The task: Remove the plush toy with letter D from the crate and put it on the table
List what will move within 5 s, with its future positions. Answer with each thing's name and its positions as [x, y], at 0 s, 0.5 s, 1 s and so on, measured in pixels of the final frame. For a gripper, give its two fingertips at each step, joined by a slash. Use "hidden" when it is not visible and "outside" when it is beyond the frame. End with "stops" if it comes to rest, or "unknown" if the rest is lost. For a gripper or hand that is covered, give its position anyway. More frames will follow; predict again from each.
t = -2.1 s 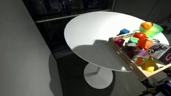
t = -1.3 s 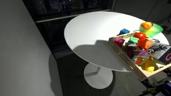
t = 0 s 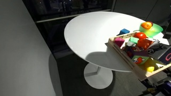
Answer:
black plush cube with letter D: [161, 53] [161, 53] [161, 54] [162, 54] [162, 55] [163, 54] [162, 46] [158, 32] [151, 24] [140, 19] [136, 17]
gripper: outside/[167, 38] [161, 35]/[155, 45] [163, 38]/[155, 47] [170, 41]/[161, 51] outside/[163, 54] [167, 47]/[163, 51] [168, 41]/[166, 42] [165, 28]/[163, 28] [155, 19]/[154, 20] [143, 15]/[141, 16] [139, 12]/[137, 12]

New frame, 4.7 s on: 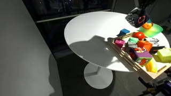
black plush cube with letter D: [137, 18] [135, 16] [130, 23] [127, 29] [127, 29] [127, 29] [127, 29] [127, 29] [127, 29] [126, 29] [123, 28]
gripper: [141, 14]/[139, 14] [138, 11]/[136, 11] [139, 11]/[132, 14] [146, 10]/[130, 16] [149, 13]/[134, 19] [154, 14]/[140, 21] [157, 19]/[143, 26] [154, 21]/[141, 28] [152, 22]/[139, 29] [148, 21]/[136, 27] [145, 19]/[132, 25]

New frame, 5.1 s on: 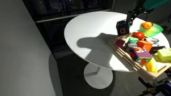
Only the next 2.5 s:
black plush cube with letter D: [123, 28] [108, 30] [102, 31] stops
gripper: [144, 19]/[131, 25] [143, 18]/[130, 24] [149, 18]/[135, 24] [164, 9]/[151, 17] outside outside

